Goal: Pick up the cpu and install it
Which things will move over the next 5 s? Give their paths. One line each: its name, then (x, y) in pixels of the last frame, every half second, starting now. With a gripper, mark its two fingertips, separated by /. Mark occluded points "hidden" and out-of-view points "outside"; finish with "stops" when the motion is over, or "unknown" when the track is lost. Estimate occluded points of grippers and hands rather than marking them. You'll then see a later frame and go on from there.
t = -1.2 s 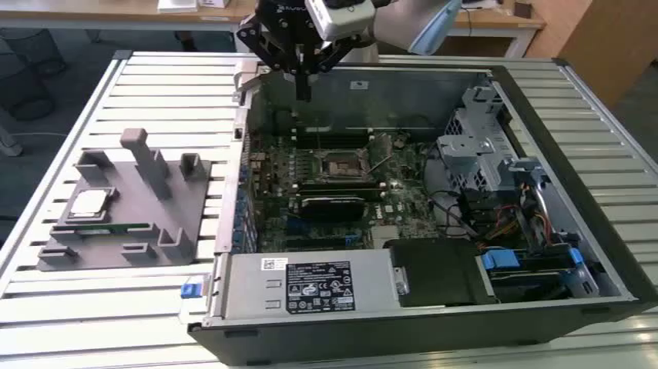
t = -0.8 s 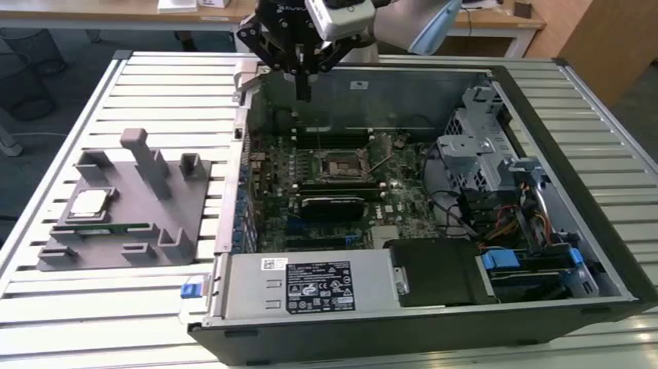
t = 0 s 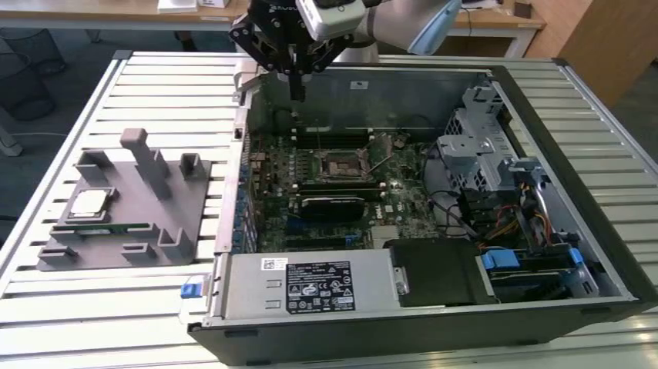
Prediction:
gripper: (297, 106)/(296, 106) (292, 106)/(291, 106) (286, 106)/(285, 106) (277, 106)/(277, 106) (270, 106)/(269, 106) (263, 106)/(263, 106) (258, 106)/(257, 106) (253, 106)/(253, 106) (248, 106)/(248, 106) (244, 106)/(243, 106) (238, 107)/(238, 107)

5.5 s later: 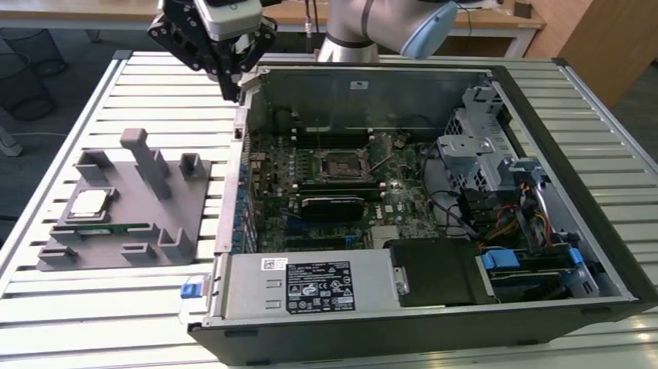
gripper: (233, 107)/(232, 107) (226, 107)/(226, 107) (219, 107)/(218, 107) (210, 108)/(209, 108) (199, 108)/(199, 108) (189, 109)/(189, 109) (180, 109)/(179, 109) (169, 110)/(169, 110) (159, 111)/(159, 111) (156, 116)/(156, 116) (154, 120)/(153, 120)

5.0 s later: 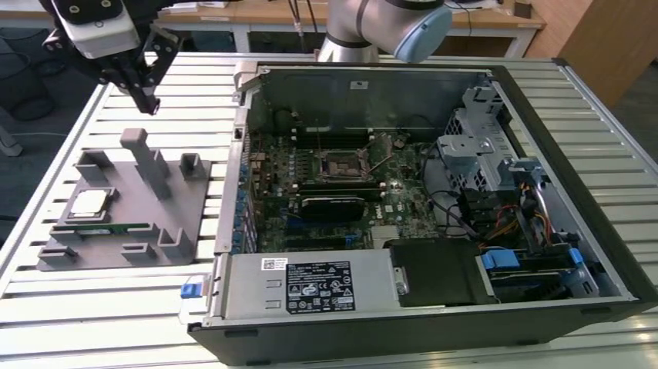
gripper: (154, 120)/(153, 120) (153, 121)/(152, 121) (142, 123)/(142, 123) (127, 124)/(126, 124) (115, 127)/(115, 127) (107, 131)/(106, 131) (104, 135)/(103, 135) (99, 139)/(98, 139) (93, 144)/(92, 144) (88, 149)/(87, 149) (80, 152)/(79, 152)

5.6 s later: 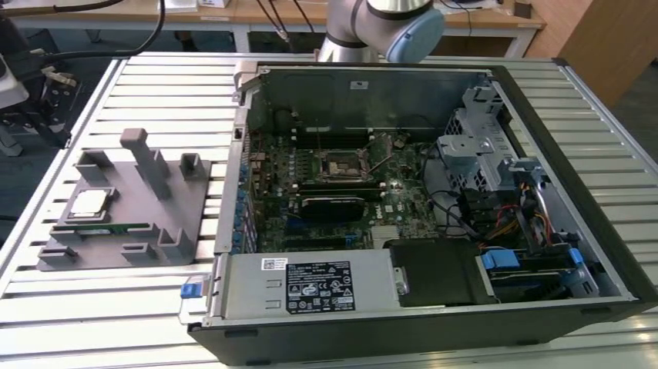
gripper: (67, 154)/(67, 154) (61, 154)/(60, 154) (56, 155)/(56, 155) (50, 155)/(50, 155) (47, 156)/(47, 156) (47, 158)/(46, 158) (52, 164)/(52, 164) (61, 168)/(50, 169) (71, 172)/(47, 173) (82, 175)/(41, 176) (85, 179)/(44, 180)

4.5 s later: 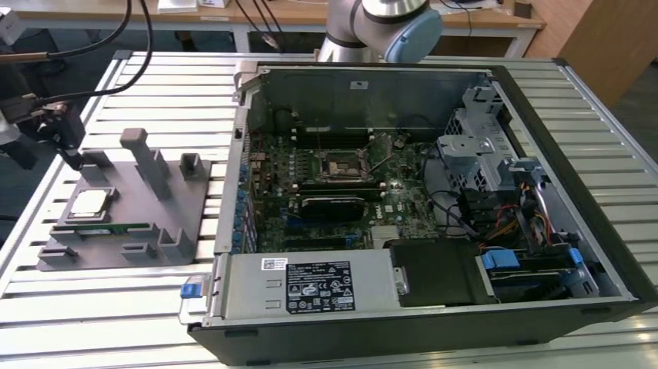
gripper: (82, 175)/(41, 176) (85, 179)/(44, 180) (88, 183)/(48, 184) (91, 186)/(52, 188) (94, 190)/(54, 191) (99, 193)/(56, 195) (101, 196)/(58, 198) (104, 200)/(62, 201) (106, 203)/(65, 205) (109, 205)/(68, 207) (111, 206)/(71, 208)

